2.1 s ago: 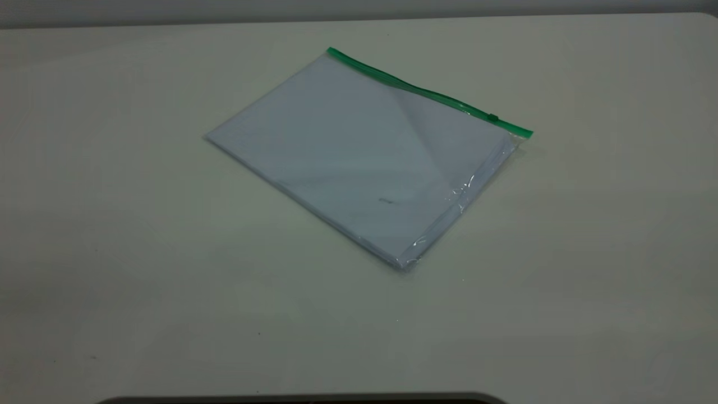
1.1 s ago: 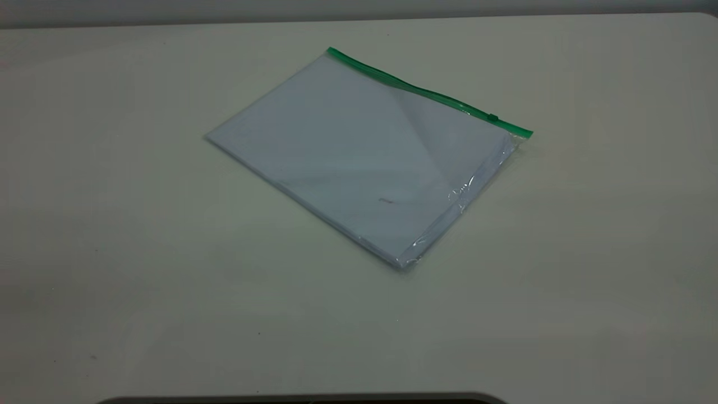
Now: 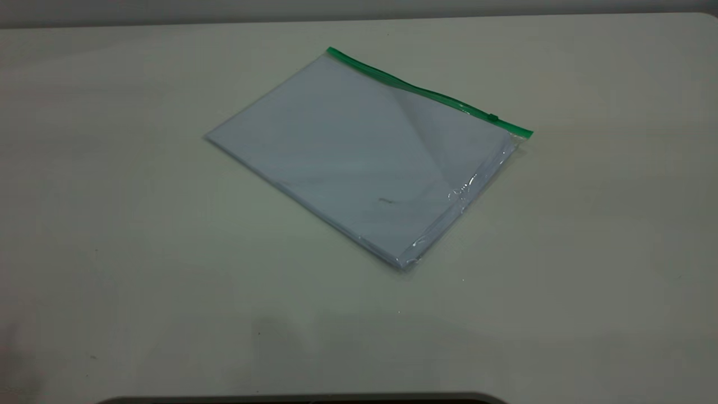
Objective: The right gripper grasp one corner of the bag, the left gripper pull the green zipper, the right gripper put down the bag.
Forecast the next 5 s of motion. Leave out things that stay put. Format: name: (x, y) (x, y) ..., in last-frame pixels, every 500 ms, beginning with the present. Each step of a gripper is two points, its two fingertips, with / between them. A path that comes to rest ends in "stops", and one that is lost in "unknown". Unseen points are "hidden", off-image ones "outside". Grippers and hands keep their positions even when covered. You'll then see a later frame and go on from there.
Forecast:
clear plastic bag with green zipper: (368, 151) (368, 151) (368, 151) (368, 151) (368, 151) (368, 151) (367, 151) (364, 156) (359, 188) (315, 195) (297, 178)
robot's left gripper: outside outside outside outside (130, 3)/(166, 1) (168, 0)/(205, 3) outside/(206, 2) outside/(207, 2) outside/(205, 9) (234, 5)/(261, 19) (301, 0)/(322, 10)
robot's right gripper: outside outside (658, 61)/(714, 69) (515, 105)/(550, 115) (508, 131)/(538, 143) (504, 140)/(532, 149) (481, 140)/(503, 152) (455, 136)/(463, 139) (448, 128)/(449, 129) (414, 138)/(414, 139) (380, 93)/(381, 94)

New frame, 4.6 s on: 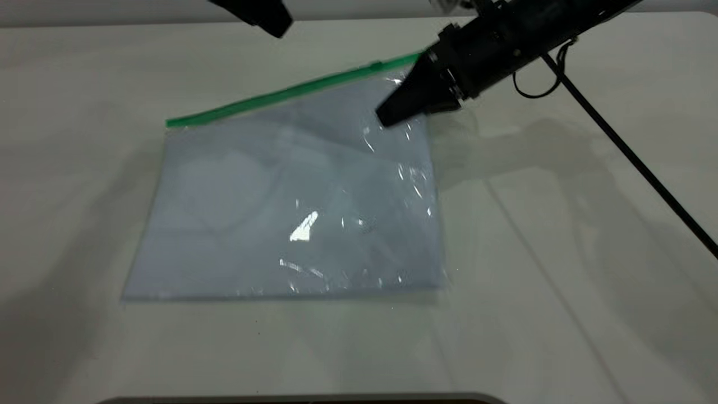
clear plastic bag with green zipper: (295, 192) (298, 172) (289, 175) (279, 187) (277, 190) (277, 190) (285, 187) (312, 170) (332, 155) (334, 152) (337, 150)
robot's left gripper: (261, 11)/(287, 25) (310, 7)/(328, 17) (346, 34)/(353, 53) (377, 42)/(383, 63) (372, 54)/(375, 71) (368, 64)/(369, 72) (366, 70)/(366, 72) (328, 66)/(328, 68) (259, 71)/(259, 73) (205, 75)/(205, 76) (188, 77)/(188, 79)
robot's right gripper: (390, 119)/(390, 119) (380, 95)/(381, 95) (380, 101)/(380, 101) (362, 113)/(362, 113) (361, 113)/(362, 113) (362, 113)/(362, 113) (364, 112)/(365, 112) (403, 89)/(404, 89) (431, 75)/(432, 76) stops

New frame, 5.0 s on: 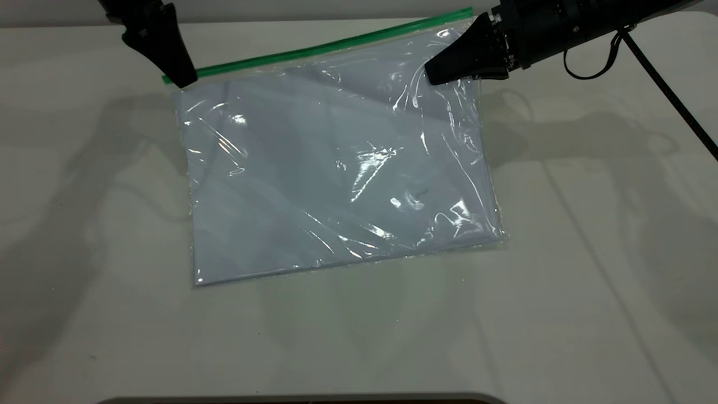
clear plastic bag with green zipper: (337, 150) (345, 187) stops
robot's left gripper: (188, 77)/(188, 79) (182, 41)/(195, 52) outside outside stops
robot's right gripper: (434, 73)/(436, 75) (450, 71)/(467, 82) outside outside stops

